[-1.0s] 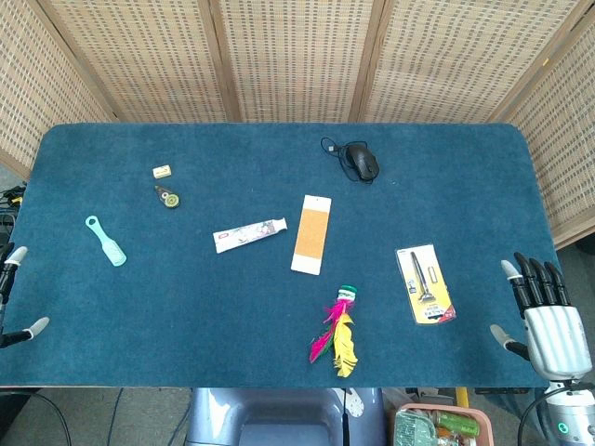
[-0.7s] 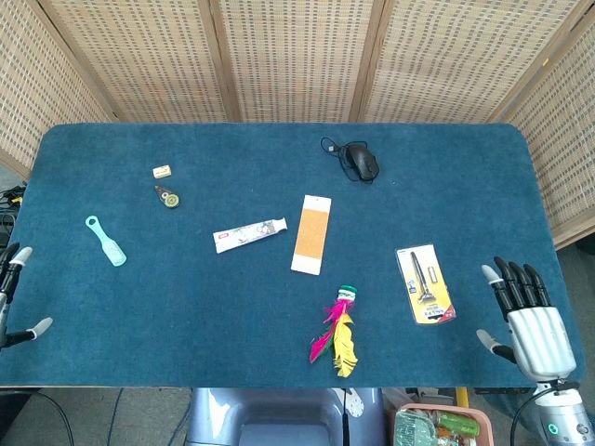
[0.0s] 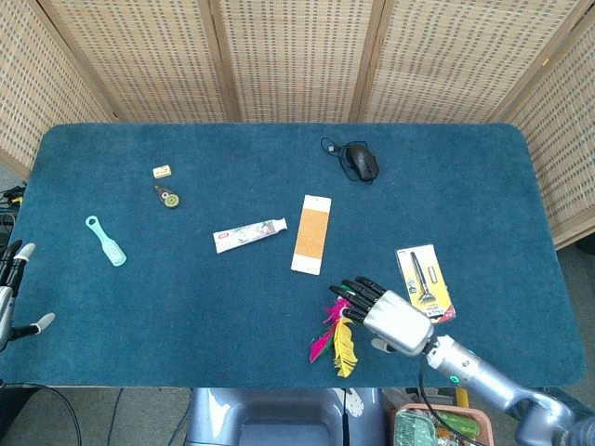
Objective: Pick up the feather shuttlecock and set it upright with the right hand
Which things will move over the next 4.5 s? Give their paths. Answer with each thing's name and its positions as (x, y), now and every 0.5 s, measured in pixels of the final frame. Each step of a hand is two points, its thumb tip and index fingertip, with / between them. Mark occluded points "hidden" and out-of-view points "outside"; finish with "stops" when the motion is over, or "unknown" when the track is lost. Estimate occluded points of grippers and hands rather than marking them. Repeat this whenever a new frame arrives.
colorful feather shuttlecock: (338, 331) (338, 331) (337, 331) (333, 331) (322, 330) (326, 305) (345, 282) (355, 269) (369, 272) (387, 276)
left robot hand: (54, 314)/(33, 244) (55, 313)/(36, 243) (56, 312)/(39, 243) (57, 313)/(40, 243) (57, 313)/(40, 243) (60, 315)/(45, 245) (62, 316)/(47, 247) (63, 317)/(49, 247) stops
right robot hand: (373, 342)/(343, 311) (323, 340)/(305, 327) (315, 341)/(300, 330) (316, 342)/(304, 333) (313, 337)/(301, 324) (320, 304)/(317, 294) (343, 276)/(345, 265) (357, 262)/(360, 250) (374, 263)/(377, 250) (395, 265)/(398, 216)

